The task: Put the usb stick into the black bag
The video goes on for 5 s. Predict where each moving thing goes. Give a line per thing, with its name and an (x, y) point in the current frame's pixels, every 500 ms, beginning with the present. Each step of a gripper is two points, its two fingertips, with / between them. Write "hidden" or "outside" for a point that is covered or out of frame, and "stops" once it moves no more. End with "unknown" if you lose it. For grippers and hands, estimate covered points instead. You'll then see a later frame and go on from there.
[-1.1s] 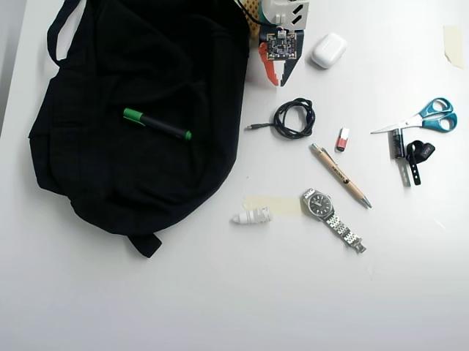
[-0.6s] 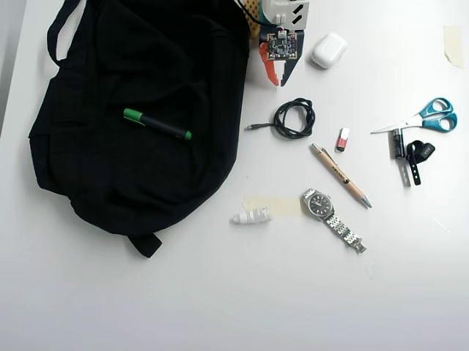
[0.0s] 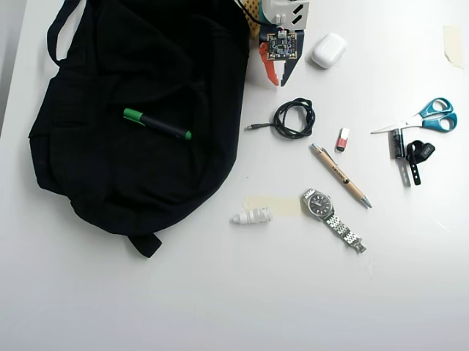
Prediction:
robot gripper: (277, 85)/(281, 86) (277, 85)/(281, 86) (277, 85)/(281, 86) (277, 85)/(281, 85) (277, 84)/(281, 85) (283, 74)/(288, 74) (316, 88)/(323, 90) (332, 104)/(348, 108) (335, 124)/(362, 127) (331, 131)/(371, 134) (327, 134)/(365, 138)

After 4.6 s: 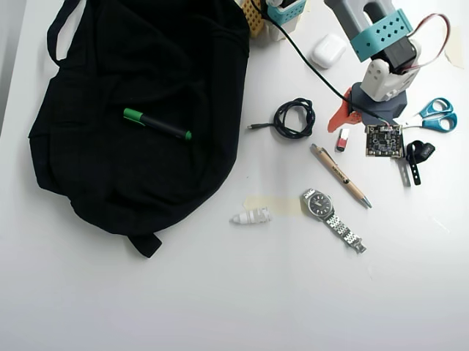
red and silver USB stick: (343, 140) (343, 140) (343, 140) hidden hidden hidden hidden hidden hidden hidden (146, 84)
robot gripper: (330, 132)/(372, 135) (326, 135)/(363, 139) (325, 139)/(356, 144) (336, 144)/(354, 145) (344, 147)/(353, 146) (346, 146)/(354, 146) (308, 144)/(316, 146) (261, 140)/(268, 146) (215, 137)/(221, 146) (237, 106)/(243, 112) (276, 68)/(282, 71)

